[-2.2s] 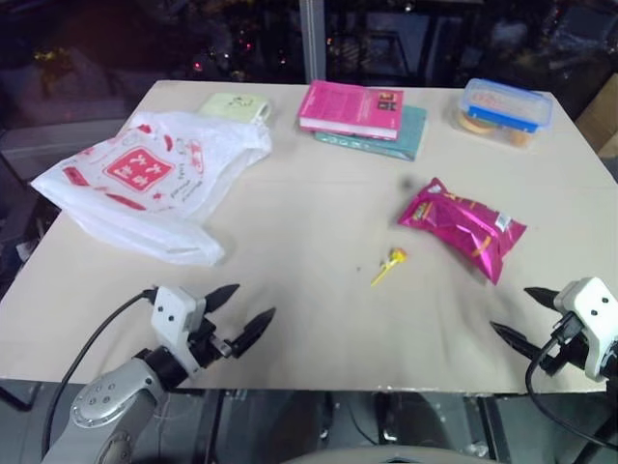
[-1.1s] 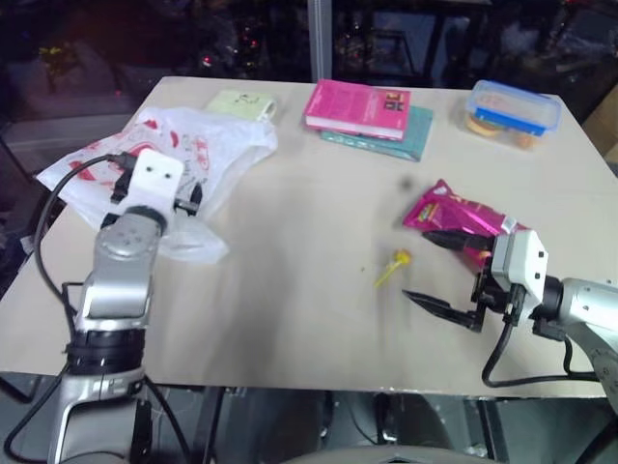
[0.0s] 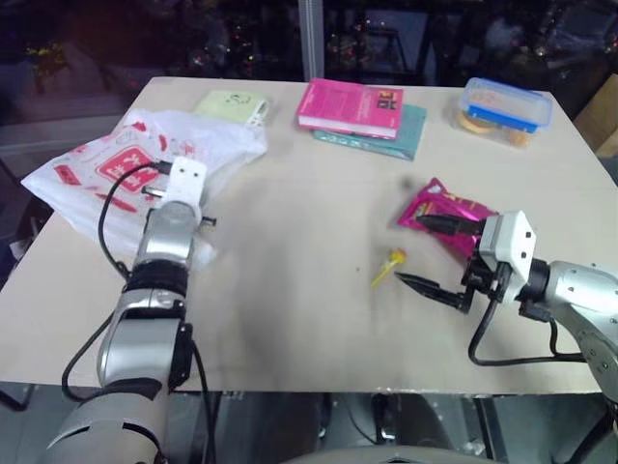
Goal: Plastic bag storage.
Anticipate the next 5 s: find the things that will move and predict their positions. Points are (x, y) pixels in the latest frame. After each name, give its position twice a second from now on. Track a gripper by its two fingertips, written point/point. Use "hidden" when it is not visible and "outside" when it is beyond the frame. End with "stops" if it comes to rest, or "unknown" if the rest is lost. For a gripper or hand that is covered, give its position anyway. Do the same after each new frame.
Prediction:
white plastic bag with red print: (152, 180) (156, 180) (161, 179) (166, 177) (168, 175) (192, 181) (227, 194) (233, 198) (237, 198) (239, 196) (234, 193)
left gripper: (182, 189)/(190, 192) (178, 189)/(204, 193) (175, 199)/(213, 206) (172, 227)/(203, 234) (182, 244)/(200, 247) (238, 245)/(245, 248) (286, 258)/(293, 266) (262, 232)/(281, 246) (250, 193)/(281, 201) (253, 197)/(286, 210) (238, 186)/(255, 193)
right gripper: (394, 273)/(414, 218) (394, 276)/(419, 231) (396, 282)/(423, 244) (394, 281)/(421, 240) (392, 277)/(417, 234) (395, 277)/(421, 235) (399, 277)/(426, 235) (396, 279)/(421, 233) (392, 280)/(416, 229) (397, 281)/(424, 231) (395, 274)/(425, 233)

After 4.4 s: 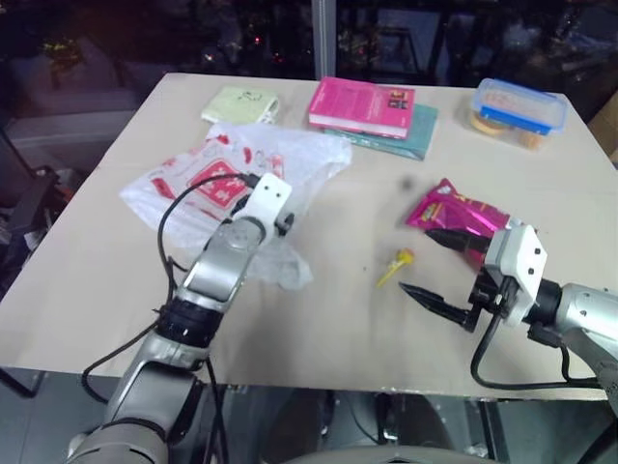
white plastic bag with red print: (239, 196) (235, 194) (230, 190) (226, 185) (233, 188) (247, 185) (251, 190) (253, 190) (250, 189) (246, 188) (243, 190)
yellow lollipop: (392, 265) (392, 265) (394, 265) (396, 266) (357, 249) (278, 191) (309, 191) (307, 189) hidden hidden hidden
magenta snack packet: (465, 225) (465, 225) (465, 225) (465, 225) (465, 225) (465, 225) (463, 223) (451, 210) (373, 213) (295, 217) (273, 217)
left gripper: (256, 199)/(293, 214) (241, 188)/(261, 196) (228, 176)/(235, 179) (227, 163)/(234, 166) (234, 161)/(241, 164) (245, 153)/(252, 155) (263, 163)/(272, 165) (271, 160)/(280, 162) (279, 159)/(285, 162) (286, 159)/(291, 162) (270, 155)/(275, 159)
right gripper: (398, 282)/(424, 231) (395, 275)/(424, 233) (393, 268)/(422, 237) (388, 258)/(405, 249) (349, 230)/(360, 223) (277, 177)/(293, 165) (339, 211)/(367, 180) (431, 223)/(441, 203) (356, 224)/(361, 207) (281, 224)/(281, 211) (252, 233)/(247, 223)

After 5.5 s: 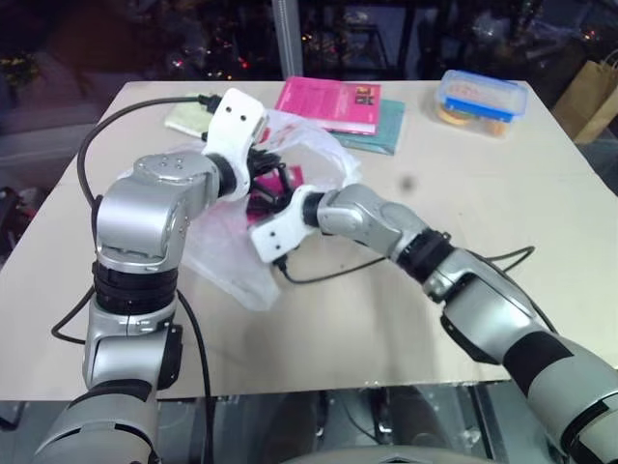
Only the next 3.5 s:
white plastic bag with red print: (241, 195) (242, 196) (251, 196) (260, 198) (267, 191) (292, 152) (316, 113) (359, 75)
magenta snack packet: (265, 201) (262, 199) (275, 206) (282, 208) (286, 205) (299, 188) (311, 171) (343, 147)
left gripper: (276, 155)/(281, 159) (273, 166)/(278, 170) (273, 159)/(289, 165) (238, 191)/(272, 203) (204, 256)/(240, 274) (201, 157)/(226, 168) (198, 59)/(211, 63) (210, 0)/(215, 0)
right gripper: (245, 213)/(243, 203) (267, 204)/(267, 180) (304, 216)/(312, 171) (316, 217)/(336, 177) (349, 203)/(374, 178) outside outside outside

